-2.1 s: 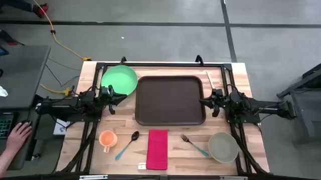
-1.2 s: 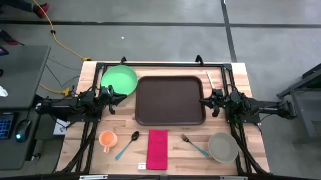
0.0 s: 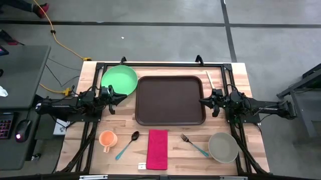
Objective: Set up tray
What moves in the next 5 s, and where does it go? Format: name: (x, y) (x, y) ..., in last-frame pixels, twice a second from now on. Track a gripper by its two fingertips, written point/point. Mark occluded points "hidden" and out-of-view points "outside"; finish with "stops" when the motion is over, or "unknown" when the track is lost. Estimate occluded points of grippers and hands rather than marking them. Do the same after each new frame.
robot's left gripper: (126, 96)/(126, 97) (126, 96)/(126, 97) (126, 96)/(126, 97) (126, 96)/(126, 97) (124, 100)/(124, 101) (114, 105)/(114, 106) (116, 117)/(116, 118) (109, 130)/(109, 131) (101, 136)/(101, 138) (106, 133)/(106, 135) (107, 129)/(108, 131)

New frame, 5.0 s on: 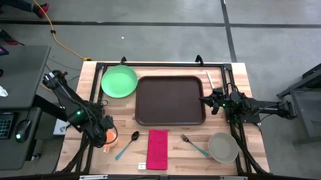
robot's left gripper: (107, 129)/(108, 131) (109, 130)/(109, 132) (110, 131)/(110, 133) (111, 141)/(113, 146) (113, 140)/(116, 142) (111, 140)/(115, 142) (112, 140)/(115, 141) (113, 138)/(117, 140) (112, 139)/(115, 140) (113, 140)/(113, 141) (112, 140)/(112, 140)

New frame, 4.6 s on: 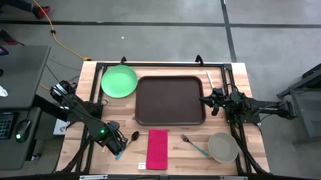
orange mug: (108, 139) (110, 134) (112, 128) (119, 120) (129, 111) (137, 102) (142, 94) (142, 90) (142, 86) (143, 82) (144, 80)
robot's left gripper: (113, 141)/(113, 141) (111, 138)/(111, 138) (119, 131)/(119, 131) (126, 122)/(126, 122) (135, 113)/(135, 113) (142, 103)/(142, 103) (146, 95)/(146, 95) (147, 91)/(147, 91) (148, 88)/(148, 88) (147, 85)/(147, 85) (148, 83)/(148, 83)

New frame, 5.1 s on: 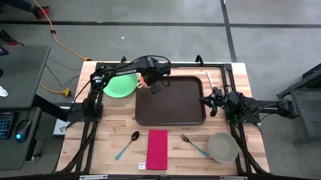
robot's left gripper: (148, 83)/(148, 83) (147, 86)/(147, 86) (149, 86)/(149, 86) (149, 86)/(149, 86) (149, 86)/(149, 86) (149, 86)/(149, 87) (148, 87)/(148, 87) (148, 86)/(149, 88) (147, 85)/(150, 89) (145, 85)/(149, 90) (148, 82)/(151, 87)

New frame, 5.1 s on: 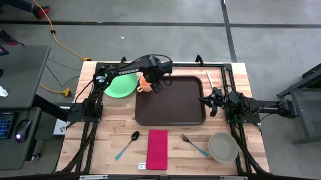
robot's left gripper: (148, 81)/(152, 86) (151, 79)/(155, 84) (151, 80)/(155, 85) (149, 81)/(154, 86) (147, 83)/(152, 88) (148, 93)/(152, 98) (132, 101)/(137, 105) (119, 98)/(125, 102) (115, 97)/(120, 100) (117, 99)/(122, 103) (120, 101)/(124, 105)

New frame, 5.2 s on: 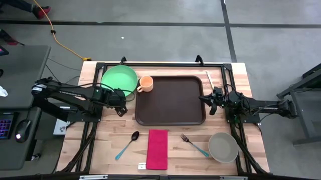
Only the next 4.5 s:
robot's left gripper: (119, 101)/(123, 106) (119, 103)/(123, 107) (121, 96)/(125, 100) (123, 96)/(126, 101) (122, 96)/(125, 101) (122, 95)/(124, 101) (124, 95)/(126, 99) (123, 94)/(125, 98) (123, 96)/(123, 97) (122, 97)/(122, 97)

